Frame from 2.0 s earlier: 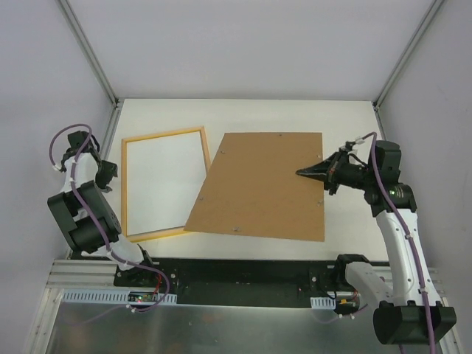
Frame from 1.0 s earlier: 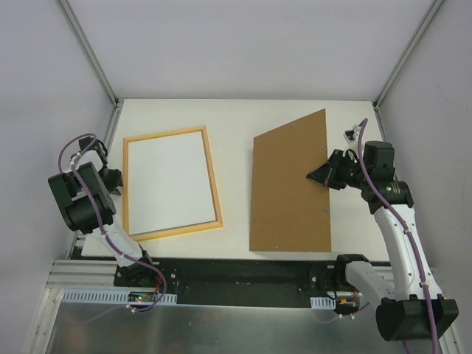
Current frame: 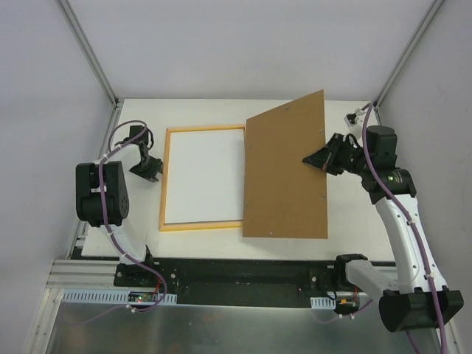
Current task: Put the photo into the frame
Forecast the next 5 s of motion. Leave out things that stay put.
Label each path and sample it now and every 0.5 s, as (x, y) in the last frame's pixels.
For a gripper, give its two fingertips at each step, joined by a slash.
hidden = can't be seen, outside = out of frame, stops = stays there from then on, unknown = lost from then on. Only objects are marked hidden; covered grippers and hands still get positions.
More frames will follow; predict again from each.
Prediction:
wooden picture frame: (207, 178) (225, 178) (232, 178) (232, 178) (231, 178) (231, 178) (230, 177) stops
brown backing board: (284, 170) (265, 162) (256, 160) (246, 163) (236, 165) (232, 165) (229, 166) (227, 166) stops
white photo sheet: (207, 177) (225, 178) (232, 178) (232, 178) (231, 178) (231, 177) (230, 176) stops
robot's left gripper: (158, 180)/(161, 173) (175, 179)/(179, 173) (175, 180)/(181, 171) (173, 186)/(180, 177) (174, 188)/(181, 179) (175, 188)/(181, 180) (176, 187)/(182, 180) (176, 187)/(182, 180) (177, 188)/(183, 181) stops
robot's right gripper: (304, 160)/(304, 160) (284, 150)/(284, 150) (276, 145)/(276, 145) (264, 146)/(264, 146) (254, 151)/(254, 151) (250, 152)/(250, 152) (248, 150)/(248, 150) (246, 151)/(246, 151) (244, 151)/(244, 151) stops

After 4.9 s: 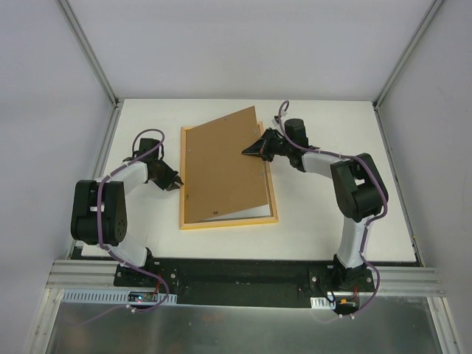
robot's right gripper: (243, 153)/(243, 153) (243, 152)/(243, 152) (246, 157)/(251, 160) (249, 159)/(260, 163) (253, 160)/(267, 163) (252, 162)/(267, 163) (255, 161)/(273, 161) (265, 176)/(284, 176) (267, 188)/(286, 188) (268, 188)/(285, 188) (270, 186)/(280, 186)

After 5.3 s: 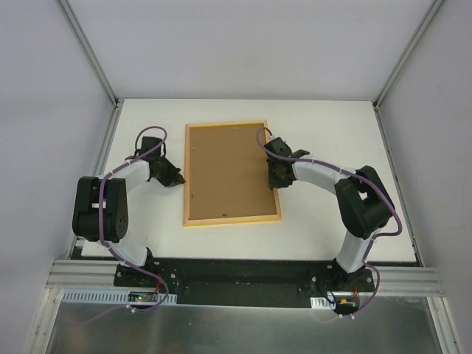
robot's left gripper: (182, 182)/(183, 181) (182, 182)/(183, 181) (183, 183)/(185, 181) (183, 194)/(193, 189) (183, 196)/(193, 192) (183, 195)/(190, 193) (183, 195)/(189, 193) (185, 195)/(191, 194) (184, 197)/(192, 195) (185, 196)/(189, 195) (186, 194)/(190, 192)

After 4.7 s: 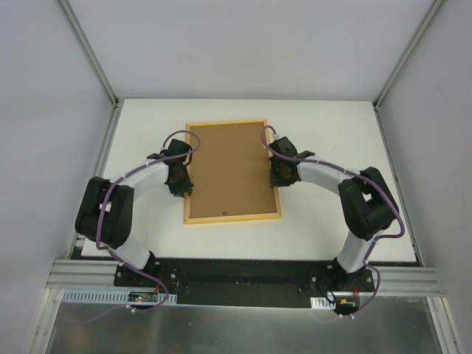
robot's left gripper: (186, 195)/(190, 194) (186, 193)/(190, 192) (186, 194)/(191, 192) (187, 192)/(193, 190) (187, 189)/(192, 187) (187, 187)/(191, 186) (183, 201)/(191, 195) (197, 216)/(204, 205) (206, 219)/(212, 210) (207, 214)/(211, 207) (209, 212)/(213, 207)
robot's right gripper: (272, 185)/(276, 185) (273, 184)/(277, 184) (273, 184)/(277, 184) (273, 183)/(277, 183) (274, 182)/(277, 183) (273, 182)/(277, 183) (272, 184)/(275, 184) (271, 184)/(274, 184) (271, 184)/(274, 184) (267, 187)/(278, 188) (275, 181)/(293, 184)

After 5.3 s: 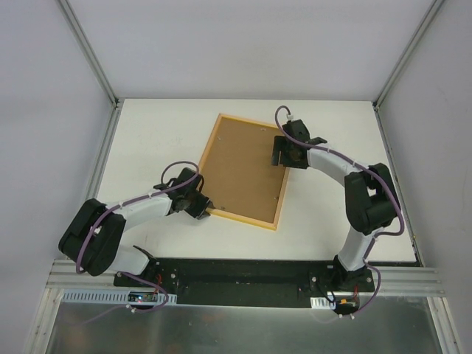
wooden picture frame: (242, 170) (243, 172) (244, 174) (244, 174) (244, 174) (244, 174) (243, 176) (238, 182) (235, 186) stops
brown backing board: (242, 170) (243, 172) (244, 174) (244, 174) (244, 174) (244, 174) (243, 176) (238, 182) (235, 185) stops
robot's left gripper: (209, 214)/(213, 209) (209, 215)/(212, 211) (209, 217)/(212, 213) (209, 217)/(212, 213) (209, 217)/(212, 213) (206, 223)/(216, 213) (199, 159)/(213, 151) (192, 157)/(208, 151) (190, 160)/(204, 155) (190, 160)/(203, 157) (192, 159)/(197, 158)
robot's right gripper: (276, 163)/(294, 165) (285, 164)/(302, 166) (286, 162)/(300, 164) (290, 162)/(296, 162) (292, 162)/(295, 162) (290, 161)/(293, 161) (289, 161)/(292, 161) (282, 163)/(285, 163) (278, 165)/(280, 164) stops

